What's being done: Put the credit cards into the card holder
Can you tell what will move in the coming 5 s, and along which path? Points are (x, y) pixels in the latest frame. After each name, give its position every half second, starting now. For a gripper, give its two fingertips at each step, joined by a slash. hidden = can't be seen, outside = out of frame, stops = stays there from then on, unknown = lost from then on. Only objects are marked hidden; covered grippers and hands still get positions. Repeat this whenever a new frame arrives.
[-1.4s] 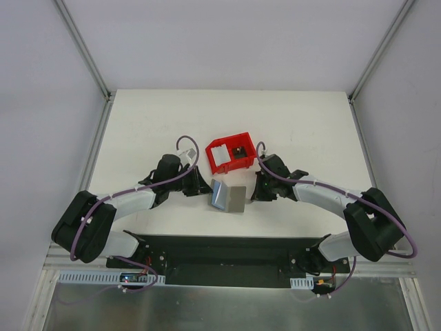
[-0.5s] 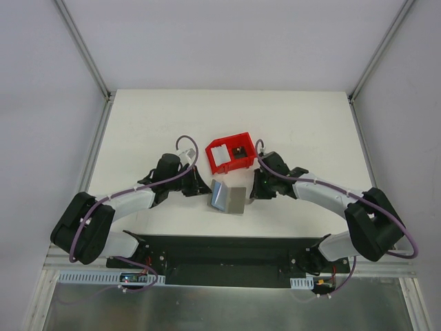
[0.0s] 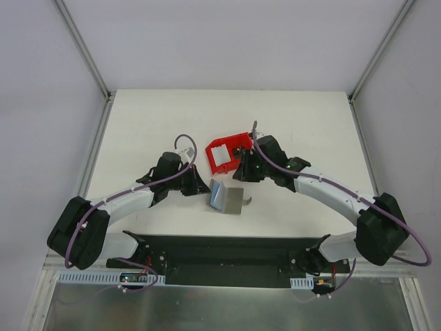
robot's left gripper: (210, 190)/(211, 190) (210, 189)/(210, 188) (209, 188)/(210, 188) (205, 195)/(205, 195) (204, 201)/(204, 201) (204, 199)/(204, 199) (205, 193)/(205, 193) stops
robot's right gripper: (234, 177)/(238, 177) (215, 180)/(218, 179) (217, 186)/(220, 186) (234, 202)/(236, 201) (236, 200)/(238, 199) (230, 178)/(236, 178) (222, 155)/(231, 156) (214, 170)/(223, 169) (218, 153)/(231, 153) (217, 153)/(233, 152) (217, 156)/(230, 156)

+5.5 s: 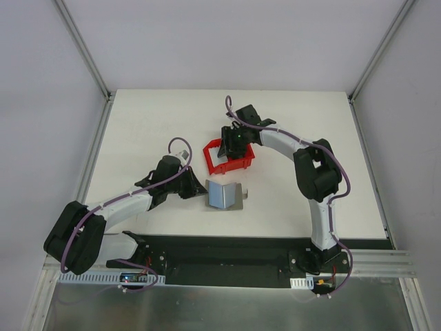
gold credit card: hidden hidden hidden (227, 149) (227, 162) (228, 180) (229, 197) (227, 198) (229, 198) (227, 199) (224, 200)
robot's left gripper: (207, 191)/(207, 191) (208, 191)/(208, 191) (208, 191)/(208, 191) (208, 192)/(208, 192) (208, 192)/(208, 192) (208, 193)/(208, 193) (205, 197)/(205, 197) stops
robot's right gripper: (219, 156)/(227, 156) (220, 155)/(226, 155) (221, 153)/(225, 153) (227, 151)/(227, 151) (234, 138)/(234, 138) (225, 179)/(225, 179) (229, 199)/(229, 199) (228, 199)/(228, 199) (231, 198)/(231, 198) (228, 200)/(228, 200) (226, 201)/(226, 201)

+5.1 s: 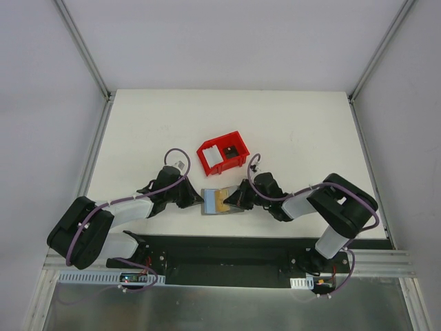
gold credit card: (223, 201) (221, 200) (220, 200) (216, 201) (214, 201) (214, 201) (215, 201) (216, 198) (216, 198) (217, 198) (220, 198)
robot's right gripper: (224, 202)/(224, 202) (221, 200)/(225, 201) (222, 200)/(227, 201) (220, 202)/(222, 202) (217, 201)/(221, 201) (218, 201)/(219, 201) (218, 200)/(224, 200) (214, 194)/(223, 193) (208, 199)/(219, 197) (209, 201)/(219, 198) (214, 200)/(223, 197)

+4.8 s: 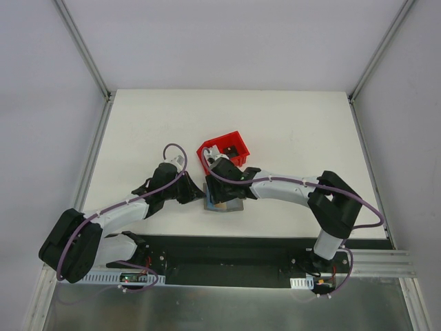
gold credit card: (220, 198) hidden hidden (234, 198) stops
robot's right gripper: (212, 200)/(221, 197) (216, 198)/(225, 195) (219, 195)/(233, 190) (214, 201)/(230, 194) (211, 192)/(226, 187) (217, 155)/(232, 153) (211, 150)/(225, 149) (209, 155)/(223, 155) (209, 155)/(221, 156) (211, 155)/(220, 155) (213, 154)/(220, 154)

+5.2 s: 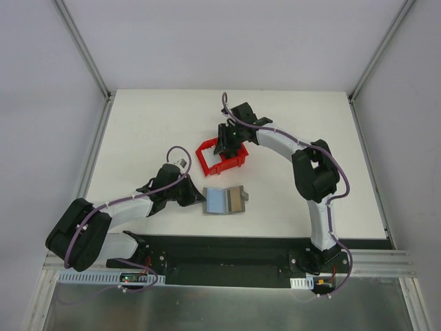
gold credit card: hidden (218, 150) (225, 146) (233, 141) (232, 178) (230, 196) (229, 199) (229, 200) (230, 200) (228, 201) (224, 201)
robot's right gripper: (215, 153)/(219, 153) (219, 150)/(220, 150) (227, 145)/(227, 145) (236, 139)/(236, 139) (235, 186)/(235, 186) (233, 195)/(233, 195) (232, 200)/(232, 200) (233, 200)/(233, 200) (233, 200)/(233, 200) (232, 201)/(232, 201) (227, 201)/(227, 201)

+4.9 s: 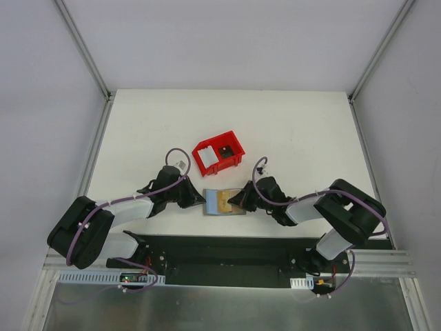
gold credit card: (225, 201) (222, 202) (221, 201) stops
robot's right gripper: (228, 201)/(228, 201) (225, 201)/(227, 202) (223, 200)/(227, 201) (219, 200)/(221, 200) (217, 200)/(221, 201) (218, 193)/(227, 192) (212, 197)/(221, 195) (210, 202)/(220, 199) stops

